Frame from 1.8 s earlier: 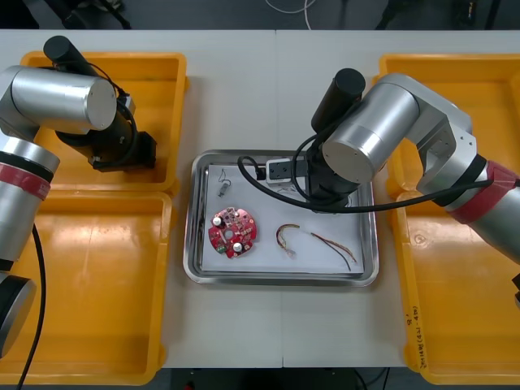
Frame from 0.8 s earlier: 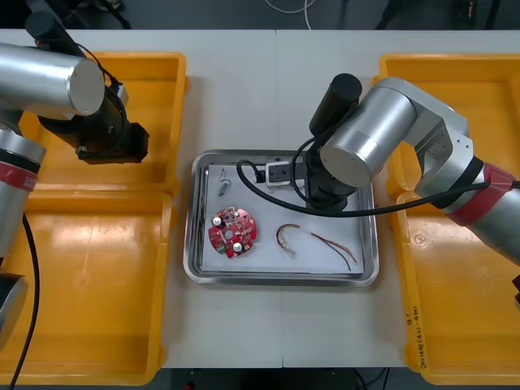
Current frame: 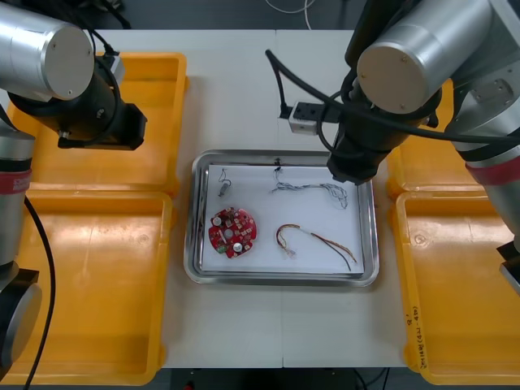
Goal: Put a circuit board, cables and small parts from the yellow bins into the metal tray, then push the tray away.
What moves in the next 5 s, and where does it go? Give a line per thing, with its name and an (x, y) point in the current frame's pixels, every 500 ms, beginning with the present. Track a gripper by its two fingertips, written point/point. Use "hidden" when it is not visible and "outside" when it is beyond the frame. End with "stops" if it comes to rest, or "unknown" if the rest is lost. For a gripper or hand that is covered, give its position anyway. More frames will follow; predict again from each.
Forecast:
robot's left gripper: (131, 143)/(116, 143) (182, 163)/(168, 161) (234, 170)/(221, 170) (243, 192)/(231, 190) (248, 193)/(225, 191) (250, 194)/(225, 192) (242, 179)/(216, 180) (207, 158)/(179, 161) (168, 128)/(140, 129) (117, 128)/(87, 131) (81, 163)/(50, 166)
robot's right gripper: (337, 178)/(345, 154) (364, 130)/(386, 111) (413, 141)/(442, 135) (463, 165)/(496, 164) outside (516, 189)/outside (516, 202)/outside (515, 215)/outside (515, 216)/outside (514, 221)/outside (511, 222)/outside

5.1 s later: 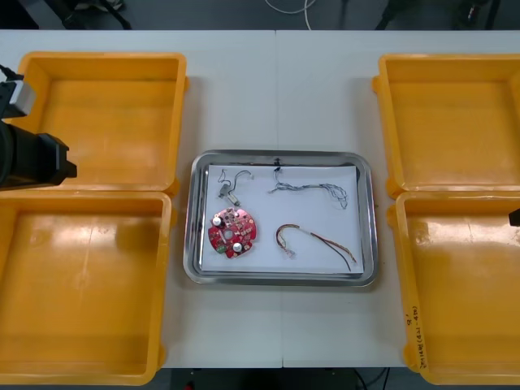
robot's left gripper: (75, 172)/(44, 175) (59, 208)/(28, 212) (50, 221)/(18, 224) (46, 226)/(14, 229) stops
robot's right gripper: (511, 222)/outside (487, 200)/(517, 201) (407, 190)/(433, 179) (338, 217)/(354, 193) (320, 237)/(321, 207) (299, 257)/(298, 226) (292, 271)/(290, 242) (290, 288)/(288, 260) (284, 288)/(282, 261) (283, 277)/(283, 270) (283, 274)/(283, 267)

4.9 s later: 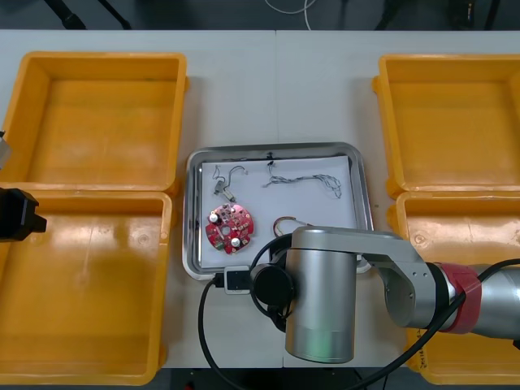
metal tray: (277, 210) (279, 208) (276, 189) (276, 174) (277, 160) (279, 145) (279, 130) (278, 115) (279, 104) (280, 93) (281, 86)
thin grey wire bundle: (303, 180) (305, 178) (303, 162) (304, 149) (307, 137) (310, 125) (310, 111) (307, 97) (307, 86) (307, 76) (307, 69)
small silver motor with wires: (231, 189) (233, 186) (232, 169) (235, 153) (238, 138) (242, 123) (243, 108) (241, 95) (242, 85) (242, 76) (243, 70)
small grey part with wires: (219, 183) (222, 179) (220, 162) (224, 146) (229, 130) (233, 115) (234, 101) (232, 89) (233, 79) (234, 70) (234, 64)
round red circuit board: (229, 228) (231, 224) (229, 205) (230, 188) (232, 171) (235, 155) (236, 139) (235, 125) (237, 115) (238, 104) (239, 98)
red, yellow and black cable: (310, 235) (311, 233) (308, 214) (308, 200) (308, 186) (309, 172) (309, 155) (308, 144) hidden hidden hidden
robot's right gripper: (283, 275)/(283, 268) (283, 273)/(283, 266) (281, 252)/(281, 245) (276, 232)/(276, 225) (276, 211)/(276, 205) (276, 207)/(277, 201) (279, 184)/(280, 178) (275, 172)/(275, 167) (274, 155)/(274, 149) (280, 141)/(280, 135) (281, 137)/(282, 131)

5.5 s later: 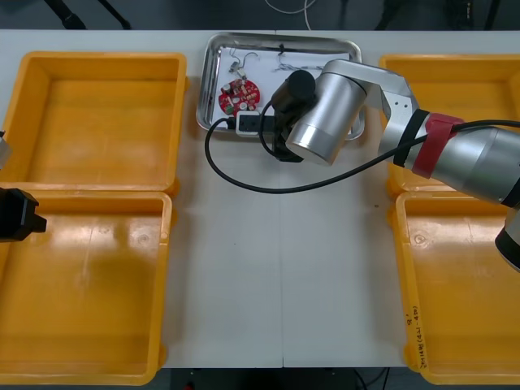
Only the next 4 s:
robot's right gripper: (281, 137)/(282, 131) (282, 147)/(284, 124) (285, 155)/(288, 131) (289, 162)/(299, 138) (337, 185)/(358, 164) (413, 182)/(444, 174) (479, 171)/(513, 175) (495, 185)/outside outside

